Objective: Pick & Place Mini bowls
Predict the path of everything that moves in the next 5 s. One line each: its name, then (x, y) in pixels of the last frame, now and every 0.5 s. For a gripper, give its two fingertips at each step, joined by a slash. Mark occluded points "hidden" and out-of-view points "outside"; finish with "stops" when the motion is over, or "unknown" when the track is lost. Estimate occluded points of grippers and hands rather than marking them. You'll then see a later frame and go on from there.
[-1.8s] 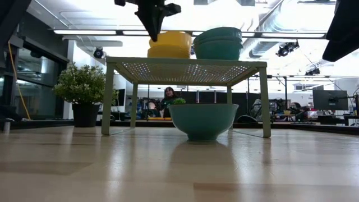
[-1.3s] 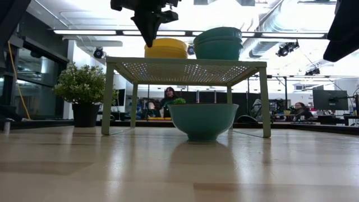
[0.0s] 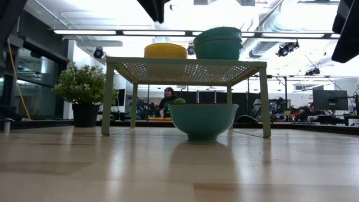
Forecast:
teal mini bowl: (203, 121) (203, 121) (203, 121) (203, 121) (202, 121) (201, 121) (200, 121) (199, 121) (199, 121) (200, 120) (208, 112)
robot's left gripper: (160, 22)/(156, 21) (153, 4)/(149, 1) outside outside outside (76, 35)/(68, 34) (59, 44)/(48, 42) (55, 44)/(43, 43) stops
robot's right gripper: (347, 43)/(339, 60) (347, 41)/(331, 57) (348, 8)/(310, 26) (301, 90)/(278, 90) (249, 104)/(236, 101) (239, 104)/(227, 101) (230, 98)/(219, 94) (225, 108)/(213, 102) (222, 122)/(212, 113) (223, 122)/(216, 117) (223, 121)/(223, 121)

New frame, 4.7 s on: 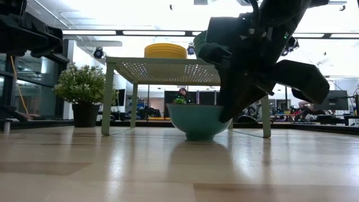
teal mini bowl: (200, 120) (213, 107) (227, 51) (234, 3) hidden (210, 7) (214, 21) (218, 35) (220, 39) stops
robot's right gripper: (222, 121)/(219, 119) (235, 116)/(235, 116) (262, 33)/(262, 33) outside outside outside (216, 14)/(216, 14) (226, 37)/(226, 37) (227, 37)/(224, 38) (223, 15)/(221, 18) outside

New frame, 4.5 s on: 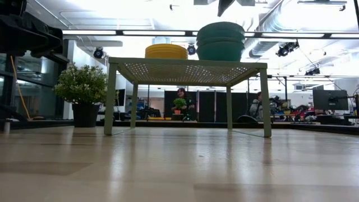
robot's right gripper: (223, 15)/(221, 18) outside outside (266, 2)/(266, 2) (281, 24)/(281, 24) (289, 28)/(289, 28) (285, 42)/(285, 42) (288, 43)/(288, 43) (292, 60)/(292, 60) stops

